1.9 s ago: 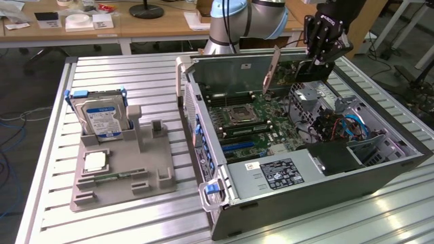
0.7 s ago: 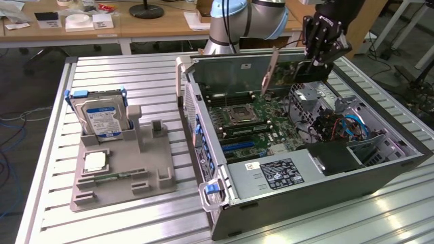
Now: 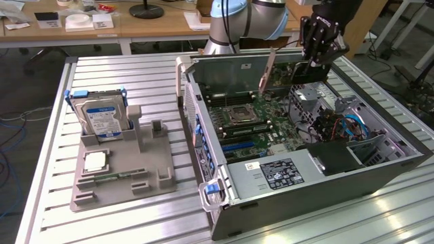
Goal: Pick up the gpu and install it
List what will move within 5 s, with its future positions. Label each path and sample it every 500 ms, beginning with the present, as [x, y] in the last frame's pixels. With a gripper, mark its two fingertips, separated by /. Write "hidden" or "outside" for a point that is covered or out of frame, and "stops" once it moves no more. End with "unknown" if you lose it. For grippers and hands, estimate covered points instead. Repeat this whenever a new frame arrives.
graphics card: [294, 73] [290, 74] [288, 75] [285, 75] [285, 76] [284, 78] [283, 79] [283, 80] [282, 81] stops
gripper: [303, 68]/[307, 73] [300, 69]/[303, 73] [296, 69]/[300, 74] [296, 70]/[299, 75] [296, 72]/[300, 77] [294, 74]/[298, 78] [294, 75]/[297, 80] stops

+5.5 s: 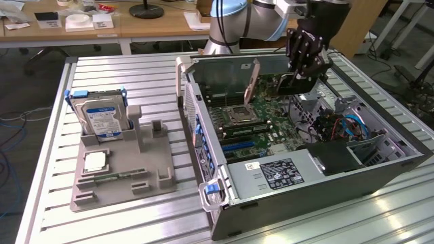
graphics card: [279, 85] [277, 88] [276, 91] [275, 94] [274, 95] [273, 96] [272, 97] [271, 98] stops
gripper: [290, 80]/[293, 85] [287, 83]/[291, 88] [287, 86]/[290, 91] [285, 89]/[289, 94] [285, 89]/[288, 94] [284, 90]/[288, 96] [283, 93]/[287, 98] stops

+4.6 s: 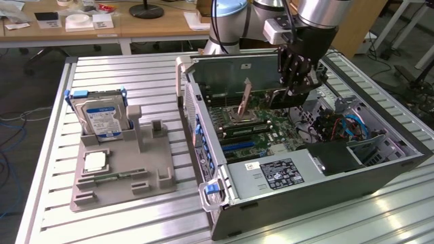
graphics card: [270, 100] [269, 100] [269, 101] [269, 102] [269, 103] [269, 103] [268, 105] [267, 107] stops
gripper: [282, 95]/[285, 100] [282, 95]/[285, 100] [281, 96]/[285, 101] [281, 97]/[284, 102] [281, 97]/[284, 102] [281, 98]/[284, 103] [280, 99]/[283, 104] [278, 102]/[282, 107] stops

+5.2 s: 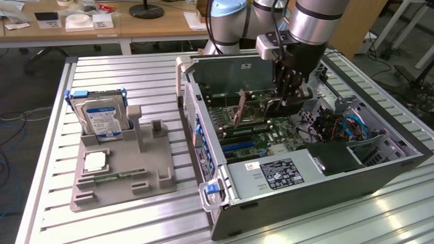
graphics card: [264, 110] [264, 110] [263, 111] [262, 111] [261, 112] [259, 112] [258, 114] [256, 116] [255, 118] stops
gripper: [277, 104]/[280, 109] [275, 105]/[278, 111] [275, 106]/[278, 111] [274, 106]/[277, 111] [274, 106]/[277, 111] [271, 107]/[274, 112] [270, 109]/[272, 114] [268, 112]/[271, 117] [267, 114]/[269, 119] stops

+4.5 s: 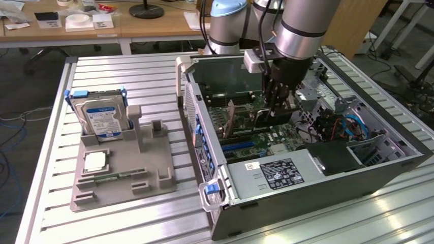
graphics card: [254, 119] [254, 119] [254, 120] [254, 121] [253, 122] [251, 123] [250, 124] [249, 125] stops
gripper: [266, 114]/[269, 119] [267, 116]/[269, 121] [266, 116]/[269, 121] [266, 116]/[269, 121] [266, 116]/[268, 122] [263, 117]/[266, 122] [261, 118]/[263, 123] [260, 119]/[263, 125] [260, 121]/[262, 126] stops

